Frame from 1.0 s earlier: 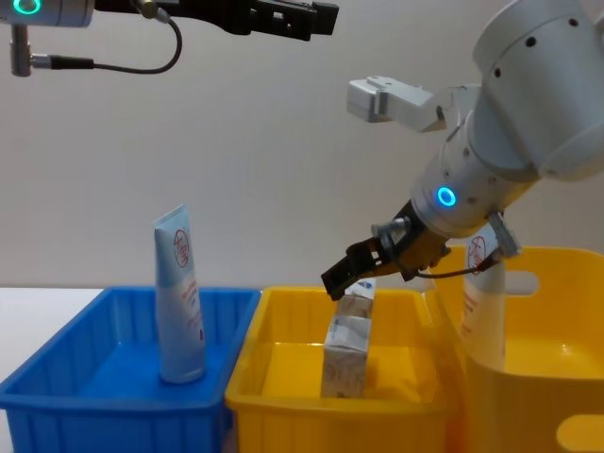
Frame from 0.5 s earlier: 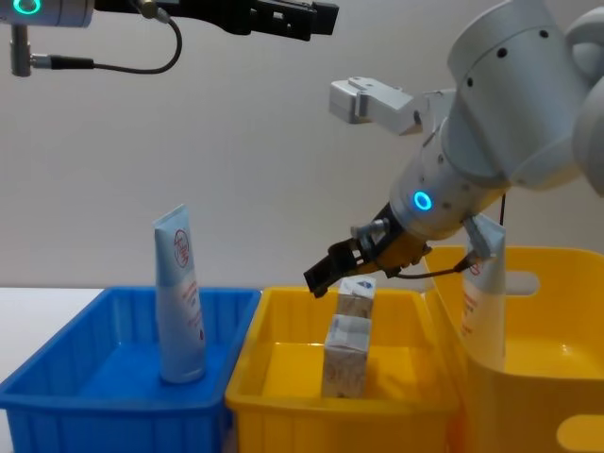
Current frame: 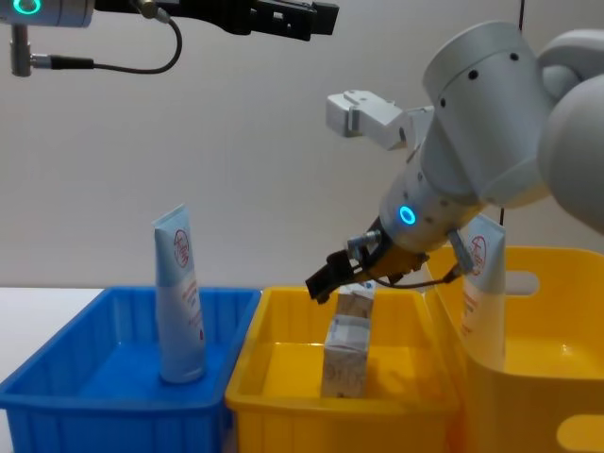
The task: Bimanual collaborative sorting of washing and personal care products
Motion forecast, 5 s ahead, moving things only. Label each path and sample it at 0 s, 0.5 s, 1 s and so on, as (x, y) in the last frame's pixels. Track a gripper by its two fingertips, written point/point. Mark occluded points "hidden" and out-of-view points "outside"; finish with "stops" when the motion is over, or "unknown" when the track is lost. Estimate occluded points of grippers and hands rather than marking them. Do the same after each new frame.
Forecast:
white patterned carton: (354, 334) (354, 334) (354, 334) (355, 335) (355, 336) (357, 318) (360, 281) (377, 231) (412, 180) (453, 135) (519, 112)
right gripper: (315, 293)/(368, 277) (318, 306)/(374, 290) (321, 306)/(376, 292) (331, 304)/(369, 292) (341, 302)/(363, 293) (347, 285)/(363, 277) (355, 253)/(370, 246) (378, 203)/(391, 196) (419, 151)/(431, 145) (465, 103)/(477, 98) (536, 78)/(546, 73)

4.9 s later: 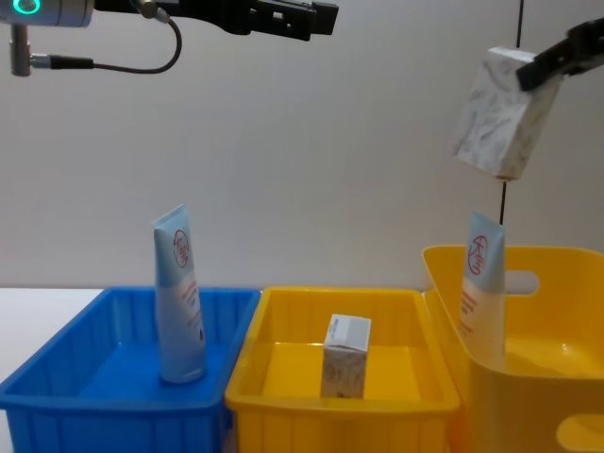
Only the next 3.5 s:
white patterned carton: (507, 114) (569, 106) (601, 155) (602, 194) (586, 370) (584, 389) stops
left gripper: (308, 25)/(334, 20) (308, 25)/(334, 20) (308, 25)/(334, 20) (308, 25)/(334, 20) (308, 25)/(334, 20) (308, 25)/(334, 20) (308, 36)/(333, 31) (308, 51)/(331, 45)
right gripper: (523, 79)/(533, 75) (588, 72)/(598, 68) outside outside outside (602, 146)/(599, 138) (591, 125)/(577, 122) (574, 98)/(548, 102)

